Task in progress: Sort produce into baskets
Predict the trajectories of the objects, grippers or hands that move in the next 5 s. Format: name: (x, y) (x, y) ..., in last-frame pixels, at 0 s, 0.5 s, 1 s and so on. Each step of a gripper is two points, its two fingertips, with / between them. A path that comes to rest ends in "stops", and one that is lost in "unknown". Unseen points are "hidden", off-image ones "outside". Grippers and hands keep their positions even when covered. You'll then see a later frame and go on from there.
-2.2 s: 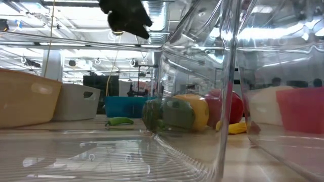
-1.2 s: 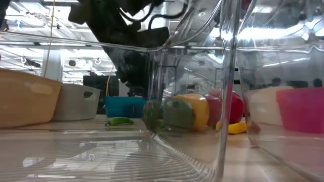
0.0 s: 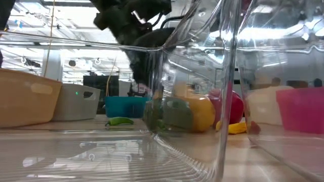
orange-yellow elongated produce: (180, 93) (197, 71) (199, 66) (205, 57) (209, 51) (212, 49) (227, 44) (257, 39) (276, 12) (280, 28) (279, 57)
robot's left gripper: (169, 98)/(173, 95) (189, 72)/(193, 68) (195, 67)/(199, 62) (203, 56)/(207, 50) (206, 52)/(210, 47) (204, 54)/(210, 48) (197, 59)/(202, 53) (187, 68)/(190, 64) stops
robot's right gripper: (217, 14)/(212, 30) (210, 25)/(211, 36) (212, 31)/(208, 45) (212, 45)/(207, 55) (212, 45)/(208, 53) (212, 46)/(209, 53) (233, 46)/(229, 54) (265, 25)/(255, 43) outside/(278, 6) (296, 30)/(283, 45) (288, 69)/(284, 68)

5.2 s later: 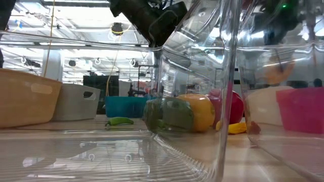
orange-yellow elongated produce: (278, 69) (276, 71) hidden hidden hidden hidden hidden (276, 102) stops
round orange: (195, 113) (195, 113) (195, 113) (196, 112) (197, 112) (209, 95) (229, 68) (249, 41) (261, 44) (268, 67) hidden
dark green avocado: (161, 114) (161, 114) (161, 114) (157, 113) (153, 112) stops
robot's left gripper: (187, 68)/(190, 65) (189, 67)/(190, 60) (192, 72)/(187, 61) (192, 93)/(186, 85) (189, 119)/(181, 114) (191, 118)/(185, 114) (195, 89)/(189, 81) (234, 40)/(239, 33) (259, 48)/(270, 43) (260, 61)/(277, 56) (255, 56)/(270, 51)
robot's right gripper: (285, 70)/(283, 70) (282, 71)/(281, 71) (283, 72)/(281, 70) (280, 72)/(279, 71) (279, 72)/(278, 71) (279, 72)/(278, 71) (279, 68)/(278, 69) (265, 37)/(269, 44) (252, 13)/(257, 28) stops

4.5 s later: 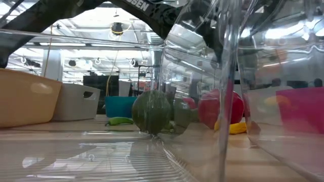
round red fruit: (222, 109) (222, 109) (222, 109) (222, 109) (222, 109) (222, 109) (222, 109) (217, 96) (199, 69) (171, 68) (157, 72)
robot's left gripper: (260, 61)/(277, 56) (255, 56)/(270, 51) (246, 51)/(253, 40) (243, 54)/(249, 43) (236, 59)/(242, 44) (221, 85)/(221, 79) (222, 110)/(221, 111) (223, 109)/(222, 111) (201, 62)/(199, 60) (168, 67)/(168, 66) (156, 73)/(157, 72)

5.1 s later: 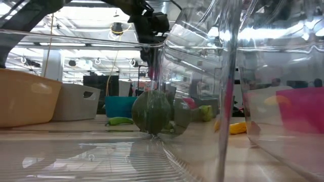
round red fruit: (156, 72) (154, 88) (154, 92) stops
light green vegetable: (204, 113) (204, 113) (204, 113) (204, 113) (204, 113) (204, 113) (204, 113) (204, 113) (207, 85) (211, 40) (253, 38)
robot's left gripper: (155, 73)/(157, 72) (153, 74)/(155, 73) (152, 67)/(153, 65) (143, 47)/(144, 45) (134, 26)/(137, 17) (133, 20)/(137, 10) (136, 18)/(140, 7) (138, 16)/(142, 5) (139, 15)/(141, 4) (151, 5)/outside (176, 22)/(176, 5)
robot's right gripper: (251, 12)/(256, 28) (251, 12)/(256, 28) (247, 15)/(251, 27) (221, 31)/(222, 32) (216, 56)/(212, 55) (217, 86)/(203, 82) (222, 109)/(206, 105) (222, 119)/(208, 115) (217, 107)/(210, 105) (226, 47)/(221, 51) outside/(306, 28)

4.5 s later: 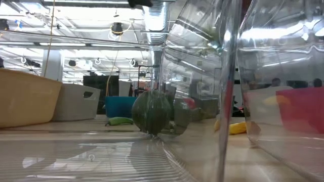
light green vegetable: (211, 40) (253, 38) (294, 35) hidden hidden hidden hidden hidden hidden hidden hidden
robot's left gripper: (151, 5)/outside (176, 22)/(176, 5) (183, 22)/(183, 6) (184, 23)/(184, 8) (184, 23)/(184, 8) (184, 23)/(184, 8) (181, 27)/(183, 17) (178, 33)/(182, 25) (178, 33)/(181, 26) stops
robot's right gripper: (226, 47)/(221, 51) outside/(306, 28) outside outside outside/(304, 39) (274, 62)/(265, 65) (264, 72)/(266, 73) (262, 87)/(271, 87) (269, 96)/(267, 98) (280, 103)/(274, 104) (275, 112)/(269, 112)

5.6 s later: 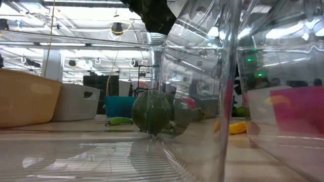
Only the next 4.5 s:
green cucumber: (247, 112) (256, 100) (279, 74) (306, 54) (304, 66) (301, 66) (303, 74) (306, 86) hidden hidden
robot's left gripper: (177, 35)/(180, 27) (177, 35)/(180, 27) (177, 35)/(180, 27) (174, 38)/(177, 30) (166, 47)/(167, 37) (162, 45)/(157, 33) (165, 37)/(158, 22) (167, 36)/(161, 22) (175, 29)/(174, 14) (168, 4)/outside
robot's right gripper: (272, 116)/(268, 115) (274, 102)/(272, 102) (282, 70)/(279, 71) (306, 45)/(302, 51) outside outside outside outside (314, 41)/(302, 48) (229, 27)/(224, 36)

